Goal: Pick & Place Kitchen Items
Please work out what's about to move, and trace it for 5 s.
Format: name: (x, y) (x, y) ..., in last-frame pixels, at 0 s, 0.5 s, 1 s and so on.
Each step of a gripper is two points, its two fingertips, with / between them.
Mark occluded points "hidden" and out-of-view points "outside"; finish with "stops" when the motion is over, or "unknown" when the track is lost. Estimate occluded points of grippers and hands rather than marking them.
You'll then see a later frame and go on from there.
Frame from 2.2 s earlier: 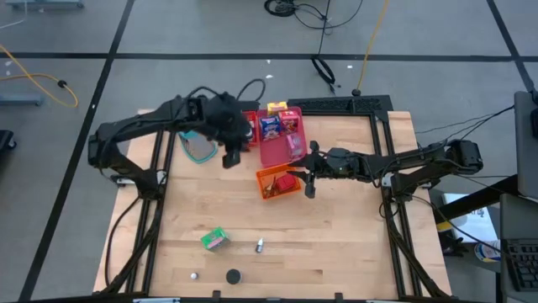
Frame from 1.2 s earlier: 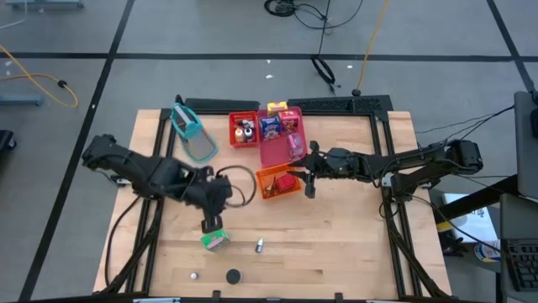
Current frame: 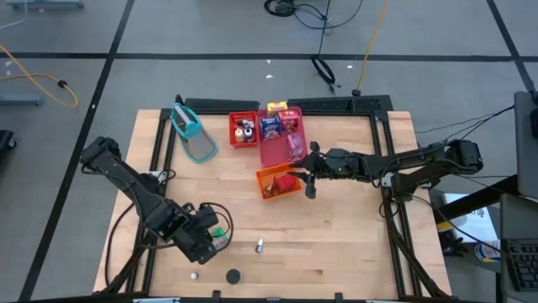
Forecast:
green carton: (215, 239) (217, 238) (217, 237) (218, 232) (218, 224) hidden hidden (269, 139) (271, 135) hidden hidden
robot's left gripper: (209, 232)/(212, 239) (208, 230)/(216, 244) (212, 231)/(219, 244) (216, 236)/(216, 237) (209, 209)/(209, 209) (223, 175)/(223, 175) (246, 150)/(246, 150) (259, 126)/(259, 126) (266, 127)/(266, 127) (267, 124)/(267, 127) (265, 122)/(266, 129)

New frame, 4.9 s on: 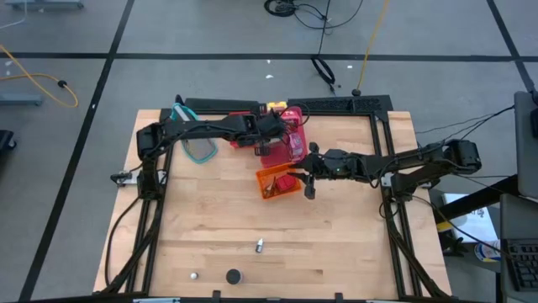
robot's left gripper: (266, 122)/(267, 128) (260, 128)/(262, 135) (243, 164)/(244, 171) (235, 207)/(236, 216) (235, 246)/(235, 256) (230, 253)/(230, 269) (226, 258)/(226, 277) (227, 264)/(227, 282) (231, 268)/(230, 285) (234, 271)/(233, 289) (239, 269)/(238, 287)

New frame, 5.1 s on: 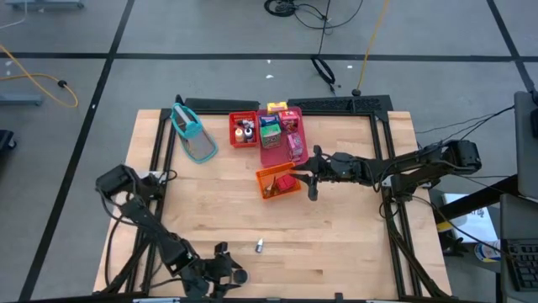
jar with black lid: (240, 276) (242, 270) (244, 254) (248, 234) (255, 204) (262, 188) (266, 179) (270, 176) hidden hidden (270, 175)
robot's left gripper: (242, 269)/(241, 287) (250, 266)/(249, 279) (253, 256)/(253, 266) (255, 230)/(257, 239) (256, 199)/(259, 206) (258, 181)/(262, 188) (265, 171)/(269, 178) (270, 172)/(274, 180) (269, 169)/(274, 180) (267, 161)/(276, 175) (263, 155)/(271, 168)

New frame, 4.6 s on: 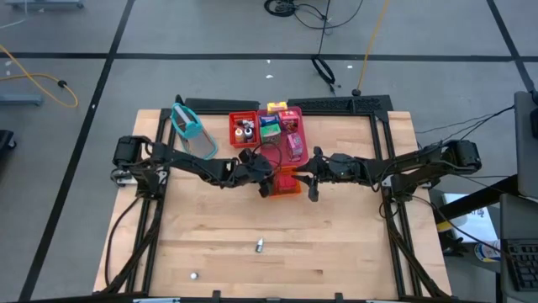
small silver bottle: (260, 246) (260, 246) (260, 246) (260, 246) (260, 246) (260, 246) (260, 246) (260, 244) (255, 227) (250, 192) (246, 155)
robot's left gripper: (267, 161)/(275, 174) (260, 155)/(268, 169) (252, 186)/(257, 202) (254, 216)/(259, 233) (258, 232)/(263, 247) (260, 239)/(267, 253) (255, 238)/(260, 251) (255, 241)/(256, 244) (252, 228)/(253, 231) (251, 191)/(252, 193) (246, 151)/(248, 153)

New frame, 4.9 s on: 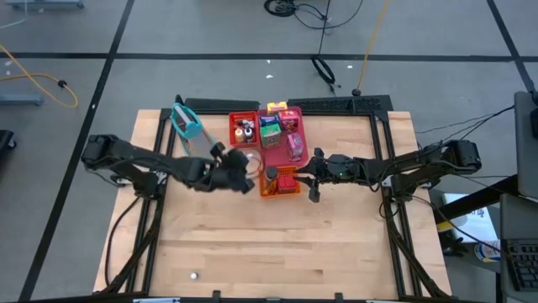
small silver bottle: (247, 160) (243, 135) (239, 114) (241, 115) (242, 116) hidden hidden (245, 124) stops
robot's left gripper: (247, 158)/(249, 160) (238, 128)/(241, 130) (238, 112)/(241, 114) (240, 113)/(243, 115) (241, 114)/(244, 116) (241, 114)/(246, 117) (247, 121)/(254, 127) (257, 151)/(261, 160) (250, 180)/(253, 191) (234, 215)/(235, 227) (216, 244)/(215, 257)

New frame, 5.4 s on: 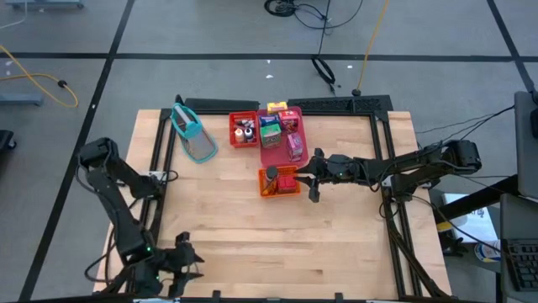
small white-capped bottle: (194, 275) (194, 275) (193, 277) (192, 276) (192, 276) (196, 272) (207, 261) (225, 238) (237, 200) (239, 155) (238, 132)
robot's left gripper: (205, 263)/(204, 276) (198, 273)/(198, 286) (195, 275)/(196, 286) (194, 274)/(196, 285) (192, 274)/(195, 285) (195, 275)/(195, 278) (209, 260)/(210, 263) (228, 239)/(228, 242) (242, 203)/(243, 206) (240, 151)/(242, 153) (241, 122)/(242, 124)
robot's right gripper: (293, 177)/(294, 172) (293, 177)/(294, 172) (293, 177)/(294, 172) (293, 177)/(294, 172) (293, 177)/(294, 172) (293, 177)/(294, 172) (293, 177)/(294, 173) (293, 177)/(294, 173) (297, 177)/(298, 172) (298, 178)/(298, 173) (312, 175)/(312, 173)

